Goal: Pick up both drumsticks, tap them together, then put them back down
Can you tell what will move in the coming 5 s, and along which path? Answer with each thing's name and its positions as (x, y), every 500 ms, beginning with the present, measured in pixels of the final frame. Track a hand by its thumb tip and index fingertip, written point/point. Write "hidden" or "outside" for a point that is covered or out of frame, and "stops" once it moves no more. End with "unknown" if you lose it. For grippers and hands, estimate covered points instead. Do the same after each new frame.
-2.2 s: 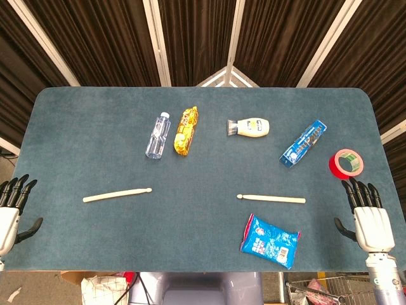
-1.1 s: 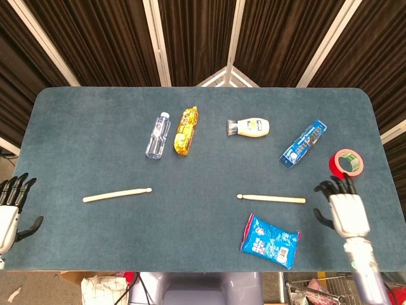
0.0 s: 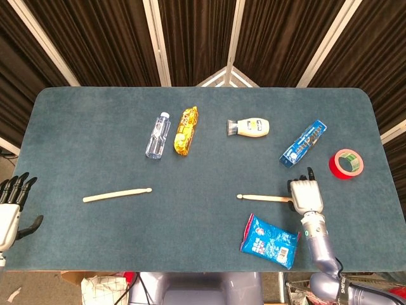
wooden drumstick: (271, 199) (271, 199) (271, 199) (271, 199) (271, 198) (270, 199) (268, 199) (263, 198) (260, 184) (250, 179) (253, 176)
left robot hand: (43, 216)/(36, 178) (43, 216)/(38, 178) (44, 216)/(39, 179) (44, 217)/(39, 179) (46, 217)/(42, 180) (45, 217)/(41, 180) (45, 218)/(41, 180) (45, 216)/(41, 178) (48, 209)/(46, 173) (68, 204)/(69, 177) (89, 199)/(91, 180)
right robot hand: (290, 202)/(289, 191) (287, 203)/(286, 193) (287, 203)/(286, 193) (285, 203)/(285, 194) (287, 203)/(287, 194) (286, 203)/(285, 195) (284, 204)/(283, 196) (277, 203)/(277, 195) (273, 191)/(275, 182) (265, 184)/(267, 175) (267, 182)/(269, 174)

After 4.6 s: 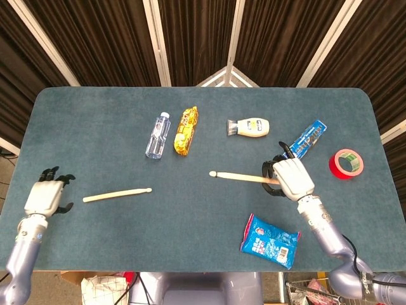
wooden drumstick: (117, 194) (117, 194) (117, 194) (117, 194) (117, 194) (117, 194) (115, 194) (111, 189) (111, 183) (114, 179) (124, 177)
wooden drumstick: (248, 178) (254, 176) (258, 175) (259, 175) (260, 174) (261, 174) (261, 174) (263, 171) (266, 167) stops
left robot hand: (72, 203)/(75, 178) (93, 198)/(95, 181) (98, 200)/(100, 191) (100, 200)/(102, 192) (102, 201)/(103, 193) (101, 201)/(102, 193) (99, 200)/(100, 193) (95, 195)/(97, 188) (94, 189)/(96, 181) (95, 184)/(98, 176) (107, 181)/(108, 174)
right robot hand: (263, 184)/(265, 175) (268, 182)/(270, 173) (271, 181)/(273, 173) (273, 181)/(275, 172) (274, 180)/(276, 172) (275, 180)/(277, 172) (276, 180)/(278, 172) (278, 177)/(281, 169) (281, 174)/(284, 166) stops

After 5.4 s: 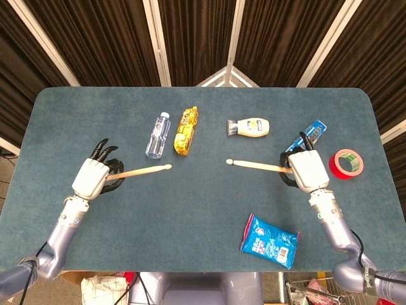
wooden drumstick: (136, 172) (167, 171) (176, 173) (178, 170) (186, 168) (194, 167) (194, 160) (194, 159) (193, 158) (196, 159) (197, 159)
wooden drumstick: (265, 167) (251, 161) (223, 152) (209, 153) (209, 156) (209, 155) (211, 153) (209, 153) stops
left robot hand: (122, 178)/(122, 169) (153, 177)/(151, 169) (162, 179)/(160, 170) (164, 176)/(162, 168) (171, 174)/(168, 166) (180, 173)/(177, 165) (180, 166)/(176, 159) (180, 166)/(177, 158) (179, 165)/(176, 157) (181, 166)/(179, 157) (183, 165)/(180, 157)
right robot hand: (280, 173)/(282, 165) (266, 168)/(269, 160) (242, 161)/(244, 152) (227, 165)/(230, 157) stops

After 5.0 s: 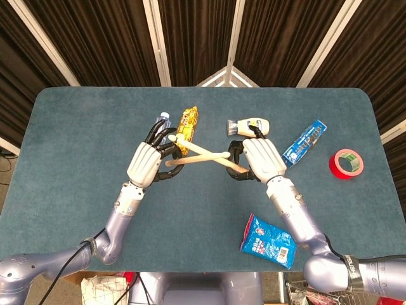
wooden drumstick: (197, 159) (200, 159) (197, 158) (166, 165) (135, 179) (119, 182) (120, 189) stops
wooden drumstick: (208, 154) (207, 154) (214, 151) (244, 157) (260, 165) (262, 173) (261, 174) (262, 180) (264, 190) (267, 197) (268, 198)
left robot hand: (183, 165)/(180, 157) (185, 166)/(183, 158) (181, 165)/(178, 156) (147, 168)/(147, 159) (117, 183)/(118, 174) (102, 186)/(104, 177) (102, 187)/(108, 175) (88, 172)/(94, 154) (71, 159)/(75, 137) (67, 160)/(72, 135) (70, 171)/(74, 141)
right robot hand: (227, 168)/(230, 159) (226, 167)/(229, 158) (232, 165)/(236, 156) (261, 168)/(264, 159) (276, 175)/(279, 166) (278, 182)/(281, 173) (278, 184)/(280, 174) (278, 188)/(279, 179) (280, 195)/(279, 186) (285, 201)/(280, 183) (293, 203)/(287, 168)

